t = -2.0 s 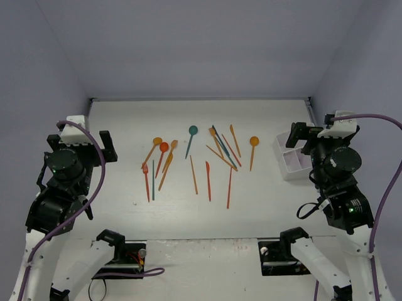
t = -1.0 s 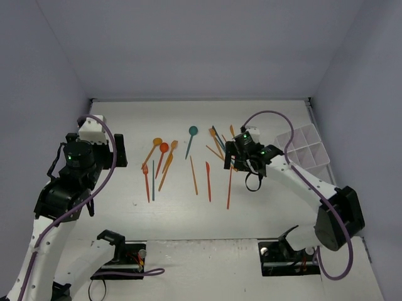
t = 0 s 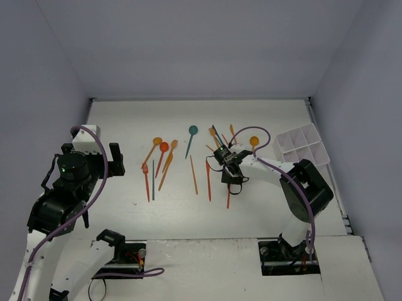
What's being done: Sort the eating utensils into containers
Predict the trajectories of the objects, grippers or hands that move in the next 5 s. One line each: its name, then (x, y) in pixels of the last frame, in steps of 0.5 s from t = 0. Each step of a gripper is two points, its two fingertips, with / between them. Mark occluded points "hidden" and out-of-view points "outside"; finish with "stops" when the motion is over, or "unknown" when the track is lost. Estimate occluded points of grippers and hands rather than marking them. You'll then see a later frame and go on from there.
red chopstick: (229, 187) (225, 180) hidden hidden hidden hidden hidden (307, 128) stops
robot's left gripper: (93, 155)/(123, 155) (92, 157)/(122, 156) (92, 160)/(121, 158) (90, 166)/(119, 163) (88, 163)/(118, 161) (89, 163)/(119, 160) (87, 165)/(116, 162) (85, 167)/(115, 164) (87, 167)/(117, 164) (90, 169)/(119, 167) (90, 173)/(119, 171)
robot's right gripper: (227, 182)/(231, 183) (223, 182)/(225, 182) (285, 121)/(287, 121) (323, 114)/(325, 115) (321, 107)/(323, 107) (314, 116)/(316, 117) (309, 121)/(319, 123) (252, 114)/(269, 115) (202, 167)/(219, 165) (186, 173)/(198, 172) (187, 172)/(189, 172)

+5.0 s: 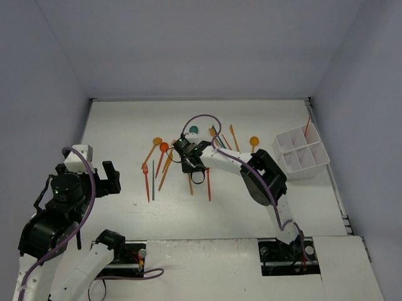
orange chopstick: (189, 175) (202, 151) hidden hidden hidden hidden hidden (303, 129) stops
robot's left gripper: (90, 173)/(119, 171) (91, 173)/(120, 172) (93, 172)/(122, 170) (94, 175)/(122, 172) (99, 171)/(127, 168) (103, 166)/(130, 164) (105, 166)/(132, 165) (101, 167)/(129, 165) (101, 169)/(128, 168) (99, 171)/(127, 170) (98, 173)/(125, 172)
robot's right gripper: (187, 172)/(189, 172) (192, 160)/(194, 160) (291, 99)/(293, 99) (329, 105)/(331, 105) (321, 111)/(322, 111) (307, 123)/(320, 125) (260, 107)/(276, 105) (215, 152)/(226, 147) (211, 162)/(220, 158) (210, 157)/(218, 151) (212, 155)/(213, 154)

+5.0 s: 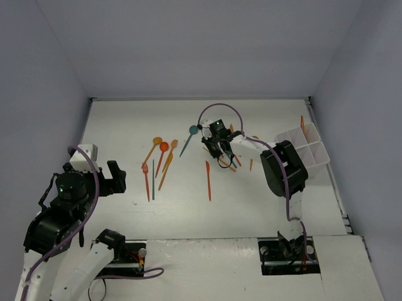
orange chopstick: (219, 159) (223, 159) hidden hidden hidden hidden hidden hidden (303, 129) stops
robot's right gripper: (212, 155)/(213, 154) (215, 150)/(216, 149) (277, 88)/(279, 88) (312, 89)/(314, 89) (314, 100)/(316, 100) (313, 112)/(315, 112) (301, 111)/(312, 111) (248, 119)/(258, 118) (230, 147)/(236, 145) (230, 150)/(234, 148) (229, 146)/(230, 146)

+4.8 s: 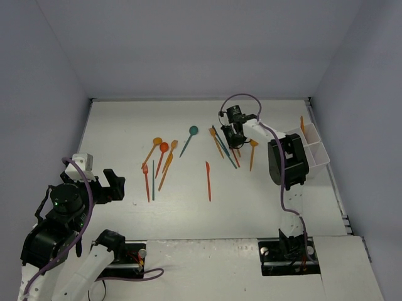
red chopstick: (232, 150) (238, 134) (296, 108) (309, 118) (303, 132) (266, 144) (237, 154) (237, 154) (237, 154) (238, 151) (276, 123)
robot's left gripper: (97, 178)/(124, 177) (97, 179)/(125, 177) (94, 179)/(121, 176) (92, 178)/(120, 175) (95, 175)/(122, 172) (96, 175)/(123, 174) (97, 177)/(124, 176) (109, 174)/(134, 174) (108, 175)/(133, 176) (105, 179)/(131, 179) (102, 178)/(129, 177)
robot's right gripper: (229, 148)/(232, 147) (230, 136)/(231, 136) (303, 80)/(305, 80) (313, 102)/(315, 102) (308, 121)/(310, 121) (313, 117)/(315, 117) (275, 122)/(285, 124) (237, 149)/(245, 149) (233, 145)/(240, 145) (235, 140)/(237, 140) (264, 94)/(266, 94)

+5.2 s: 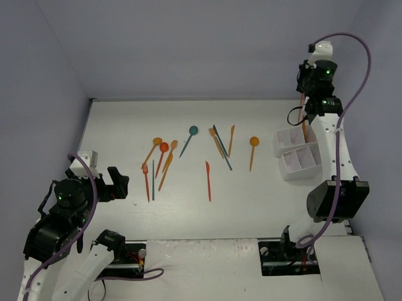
red chopstick: (301, 105) (313, 115) (313, 120) (307, 127) stops
teal chopstick: (224, 154) (224, 154) (224, 154) (224, 154) (224, 154) (224, 154) (224, 154) (224, 154) (231, 172) (233, 180) (233, 178)
robot's left gripper: (102, 177)/(129, 176) (109, 178)/(134, 177) (113, 173)/(138, 173) (117, 173)/(141, 174) stops
robot's right gripper: (302, 77)/(304, 77) (320, 88)/(322, 88) (314, 93)/(316, 93) (308, 104)/(311, 104) (306, 106)/(317, 107) (256, 115)/(268, 114) (232, 158)/(239, 156) (226, 163)/(231, 162) (236, 180)/(237, 179) (234, 192)/(239, 191) (228, 175)/(232, 174)

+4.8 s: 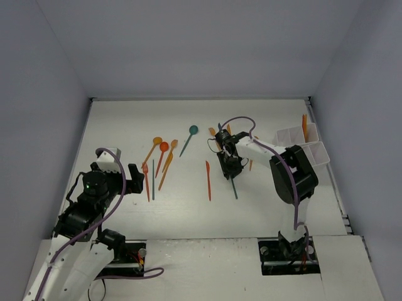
teal chopstick: (232, 179) (233, 175) (259, 134) hidden hidden hidden hidden hidden hidden hidden hidden
robot's left gripper: (119, 174)/(143, 175) (119, 174)/(143, 175) (119, 174)/(143, 175) (117, 174)/(142, 174) (118, 174)/(143, 174) (119, 174)/(143, 175) (119, 173)/(143, 174) (134, 151)/(156, 153) (148, 168)/(159, 169) (149, 178)/(155, 179) (150, 183)/(154, 183)
robot's right gripper: (228, 179)/(232, 178) (228, 172)/(230, 172) (260, 118)/(262, 118) (317, 94)/(319, 94) (313, 99)/(315, 99) (307, 121)/(309, 121) (311, 110)/(321, 113) (285, 128)/(297, 131) (275, 148)/(289, 150) (269, 152)/(283, 153) (267, 153)/(282, 154)

